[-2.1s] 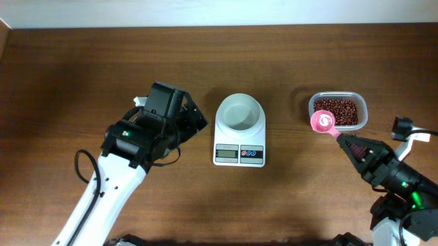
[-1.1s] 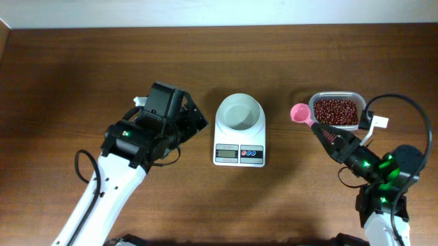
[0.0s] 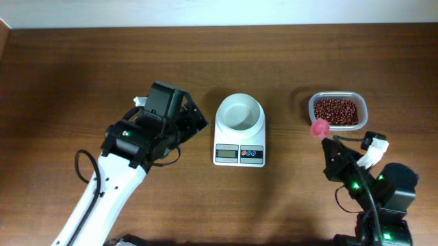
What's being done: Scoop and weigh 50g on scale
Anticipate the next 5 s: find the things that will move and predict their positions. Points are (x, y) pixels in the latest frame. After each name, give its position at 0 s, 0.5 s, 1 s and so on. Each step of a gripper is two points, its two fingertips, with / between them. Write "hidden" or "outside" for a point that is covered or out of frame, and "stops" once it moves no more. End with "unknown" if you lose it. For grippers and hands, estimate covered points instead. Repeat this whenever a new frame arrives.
pink measuring scoop: (321, 131) (326, 139) (330, 148) (333, 153) (332, 154) (332, 155) (342, 155) (356, 156) stops
robot's left gripper: (172, 139)/(201, 116) (172, 139)/(201, 116) (172, 139)/(201, 116) (172, 138)/(201, 116) (190, 128)/(190, 128) (220, 144)/(220, 144) (233, 149)/(233, 149) (242, 167)/(242, 167) (247, 155)/(247, 155) (244, 153)/(244, 153) (245, 152)/(245, 152)
robot's right gripper: (325, 141)/(325, 141) (336, 157)/(337, 157) (342, 160)/(343, 160) (335, 162)/(336, 162) (335, 162)/(335, 162) (335, 163)/(335, 163) (339, 164)/(339, 164) (356, 165)/(356, 165) stops

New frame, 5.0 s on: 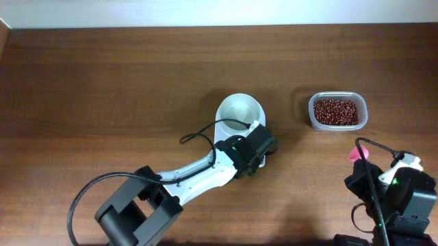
pink measuring scoop: (359, 156) (349, 133) (348, 114) (347, 113) (345, 116) (342, 113) (338, 109) (327, 104) (301, 104) (272, 97) (272, 93)
robot's left gripper: (245, 152)/(245, 152) (244, 152)/(244, 152) (243, 152)/(244, 153) (243, 153)/(243, 153) (243, 153)/(243, 153) (243, 153)/(243, 153) (243, 154)/(243, 154) (243, 154)/(243, 154) (233, 156)/(233, 156) (226, 167)/(226, 167) (242, 161)/(242, 161)
robot's right gripper: (358, 163)/(358, 163) (349, 138)/(350, 139) (350, 112)/(350, 112) (353, 114)/(353, 114) (343, 117)/(343, 117) (351, 115)/(351, 115) (346, 111)/(346, 111) (338, 106)/(338, 106) (314, 106)/(314, 107) (278, 96)/(278, 97) (291, 92)/(291, 92)

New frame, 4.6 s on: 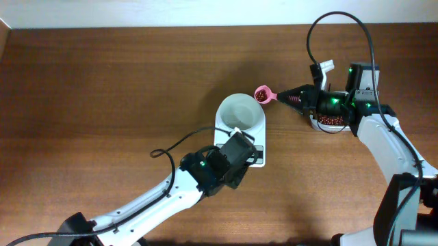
pink measuring scoop: (267, 95) (274, 92) (279, 90) stops
robot's left gripper: (232, 163)/(232, 163) (242, 161)/(242, 161) (244, 154)/(244, 154) (245, 152)/(245, 152) (245, 152)/(245, 152) (240, 155)/(240, 155) (238, 146)/(238, 146) (242, 151)/(242, 151) (243, 151)/(243, 151) stops
robot's right gripper: (278, 96)/(278, 96) (291, 92)/(291, 92) stops

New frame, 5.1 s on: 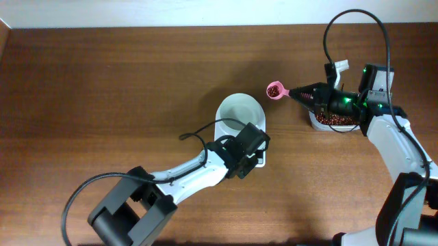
pink measuring scoop: (279, 91) (279, 91) (279, 91) (279, 91) (279, 91) (279, 91) (279, 91) (266, 97) (253, 102) (250, 105) (248, 106)
robot's left gripper: (243, 154)/(243, 154) (218, 138)/(244, 164) (195, 124)/(222, 150) (181, 143)/(197, 178) (177, 140)/(194, 173) stops
robot's right gripper: (290, 93)/(290, 93) (290, 93)/(290, 93) (290, 93)/(290, 93) (290, 93)/(290, 93) (290, 93)/(290, 93) (290, 93)/(290, 93) (290, 93)/(290, 93) (277, 98)/(277, 98) (263, 103)/(263, 103) (258, 108)/(258, 108) (255, 110)/(255, 110)

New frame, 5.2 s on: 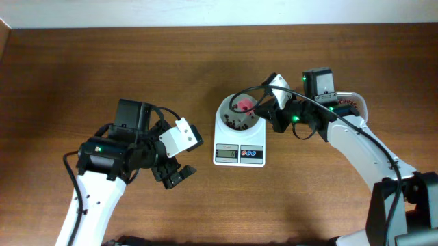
pink measuring scoop: (247, 106) (243, 109) (301, 90) (346, 101) (343, 109) (331, 113) (324, 113) (337, 110) (338, 107) stops
robot's right gripper: (255, 110)/(255, 110) (250, 111)/(250, 111) (304, 97)/(304, 96) (352, 111)/(353, 111) (343, 108)/(343, 108) (332, 114)/(333, 114) (324, 115)/(325, 115) (349, 113)/(349, 113) (348, 110)/(348, 110) (352, 115)/(352, 115) (350, 111)/(350, 112)

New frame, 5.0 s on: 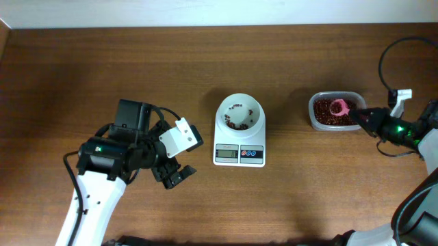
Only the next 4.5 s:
pink measuring scoop: (342, 109) (325, 104) (288, 104) (254, 107) (245, 105) (246, 107) (247, 105) (285, 105) (337, 105) (354, 105)
robot's right gripper: (350, 112)/(350, 112) (343, 106)/(343, 107) (295, 108)/(295, 108) (260, 109)/(260, 109) (253, 106)/(254, 106) (254, 111)/(254, 110) (256, 107)/(256, 106) (252, 106)/(252, 105) (339, 110)/(339, 110) (356, 110)/(356, 110)

